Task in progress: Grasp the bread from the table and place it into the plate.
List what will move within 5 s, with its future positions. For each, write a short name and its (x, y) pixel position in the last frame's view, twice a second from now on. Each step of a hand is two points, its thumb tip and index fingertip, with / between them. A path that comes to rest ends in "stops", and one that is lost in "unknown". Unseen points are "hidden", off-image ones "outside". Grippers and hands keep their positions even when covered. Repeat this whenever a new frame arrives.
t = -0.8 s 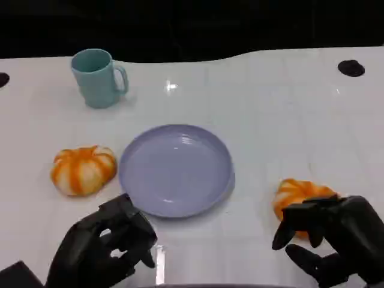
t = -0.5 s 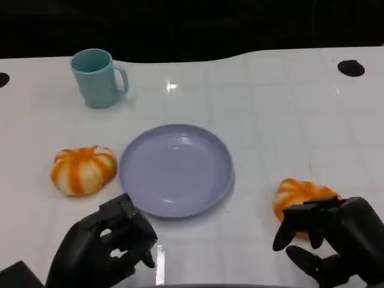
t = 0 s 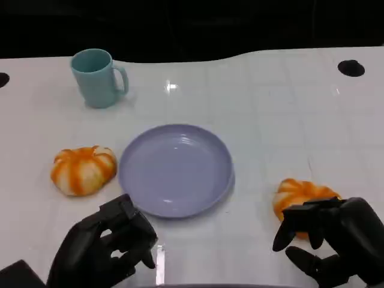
orange-striped bread roll: (307, 209) (307, 209) (307, 209) (307, 209) (306, 208) (303, 205) (300, 194) (294, 181) (266, 167) (212, 151) (195, 162)
left robot hand: (153, 268)/(146, 250) (151, 267)/(144, 249) (149, 267)/(142, 249) (149, 268)/(143, 250) (150, 268)/(144, 250) (150, 268)/(144, 250) (151, 268)/(145, 250) (151, 268)/(145, 250) (153, 269)/(146, 251) (158, 271)/(152, 253) (161, 271)/(155, 254)
right robot hand: (287, 250)/(275, 250) (291, 246)/(268, 221) (297, 246)/(266, 193) (308, 254)/(276, 177) (308, 246)/(279, 179) (299, 238)/(275, 185) (290, 219)/(273, 183) (284, 207)/(269, 176) (254, 193)/(239, 163) (201, 176)/(185, 146) (194, 183)/(170, 138)

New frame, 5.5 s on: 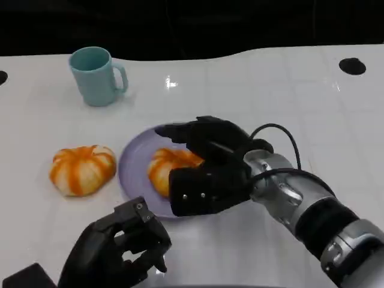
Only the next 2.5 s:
right robot hand: (188, 190)/(155, 130) (210, 203)/(180, 144) (231, 216)/(206, 159) (253, 228)/(232, 189) (274, 240)/(260, 224) (292, 249)/(281, 252)

